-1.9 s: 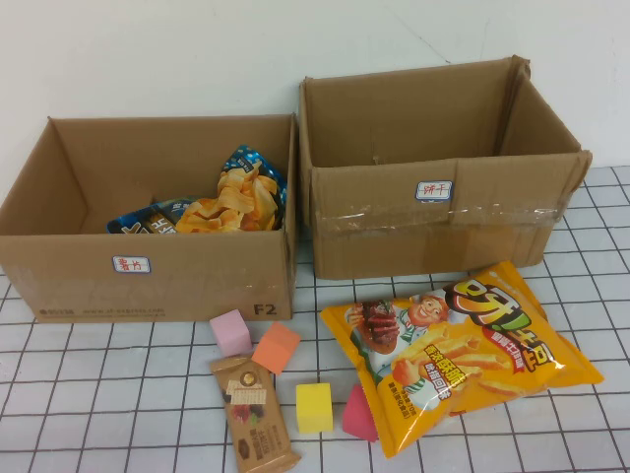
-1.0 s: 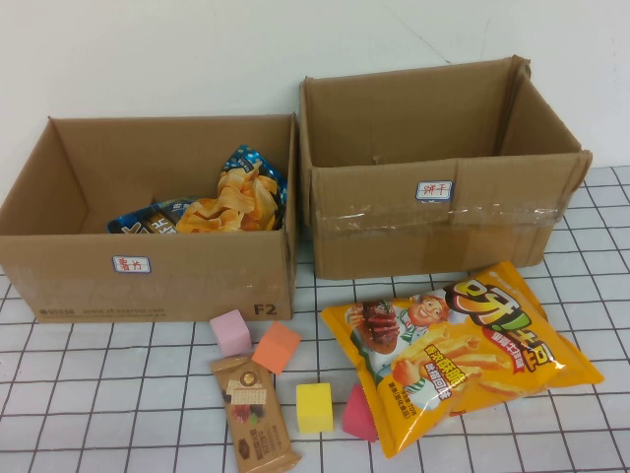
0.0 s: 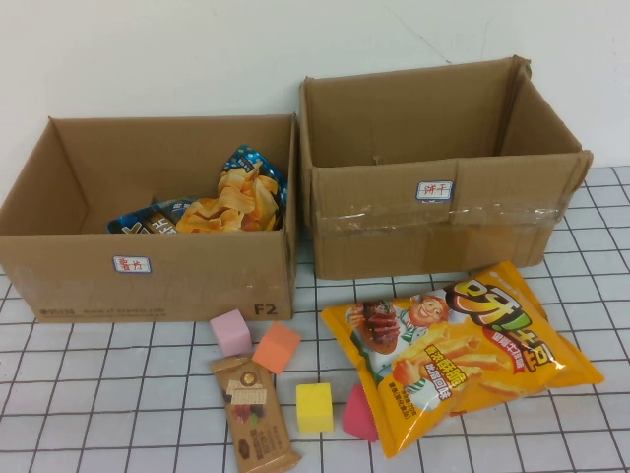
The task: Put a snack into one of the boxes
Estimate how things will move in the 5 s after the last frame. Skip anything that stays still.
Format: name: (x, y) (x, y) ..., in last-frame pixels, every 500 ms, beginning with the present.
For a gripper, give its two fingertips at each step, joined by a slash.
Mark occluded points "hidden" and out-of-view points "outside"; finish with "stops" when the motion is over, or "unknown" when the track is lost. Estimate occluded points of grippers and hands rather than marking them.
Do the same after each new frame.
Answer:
brown wrapped snack bar: (254, 415) (254, 415) (254, 415) (254, 415) (254, 415) (253, 417) (246, 425) (267, 364) (308, 257) (350, 149) hidden
orange foam cube: (276, 348) (276, 348) (276, 348) (276, 348) (276, 348) (277, 337) stops
robot's left gripper: outside outside (46, 438)/(46, 438) (147, 434)/(147, 434) (213, 373)/(256, 373) (224, 399)/(279, 398) (223, 404)/(268, 406) (220, 367)/(268, 371) (336, 85)/(386, 89) (348, 24)/(392, 33) (343, 2)/(382, 21)

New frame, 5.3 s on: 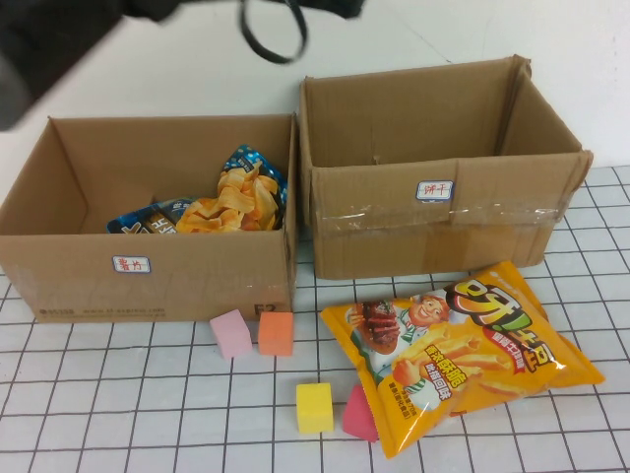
yellow chip bag: (453, 353) (453, 353) (453, 353) (441, 359) (420, 370) (418, 375) (420, 378) (422, 381) (394, 321) (359, 250) (260, 111)
yellow foam cube: (314, 408) (314, 408) (314, 408) (309, 408) (300, 408) (297, 408) (296, 408) (294, 408) (280, 405) (263, 402) (263, 402)
red foam cube: (364, 413) (364, 413) (364, 413) (351, 419) (328, 430) (321, 433) (318, 435) (315, 437) (304, 434) (291, 432) (291, 432)
robot's left gripper: outside outside (118, 52)/(118, 52) (59, 87)/(59, 87) (57, 90)/(57, 90) (56, 98)/(56, 98) (60, 107)/(61, 107) (62, 118)/(62, 118) (61, 121)/(61, 121) (52, 153)/(52, 153) (2, 153)/(2, 153)
robot's right gripper: outside (577, 353)/(612, 385) (534, 306)/(574, 314) (492, 338)/(526, 336) (484, 354)/(486, 354) (488, 309)/(489, 309) (496, 335)/(537, 316) (472, 377)/(498, 370) (446, 340)/(447, 340) (434, 226)/(434, 226) (302, 70)/(304, 70)

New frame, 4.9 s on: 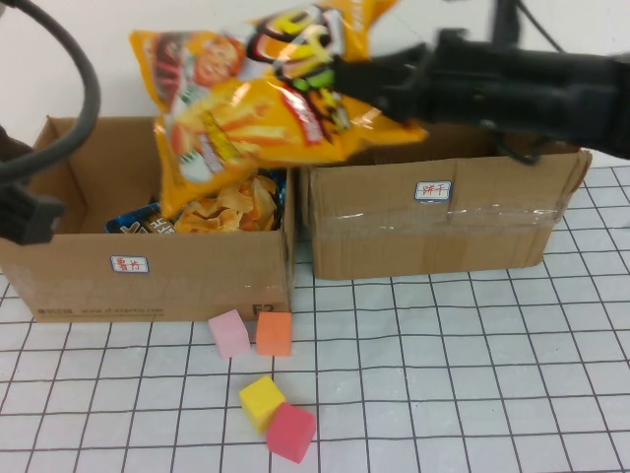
yellow chip bag: (270, 97) (222, 169) (217, 171) stops
robot's left gripper: (21, 162)/(21, 162) outside outside (49, 116)/(49, 116) outside (2, 379)/(2, 379) (4, 380)/(4, 380) outside outside outside outside
robot's right gripper: (332, 76)/(333, 75) (232, 99)/(255, 95) (248, 52)/(253, 48) (494, 91)/(494, 90) outside outside outside stops

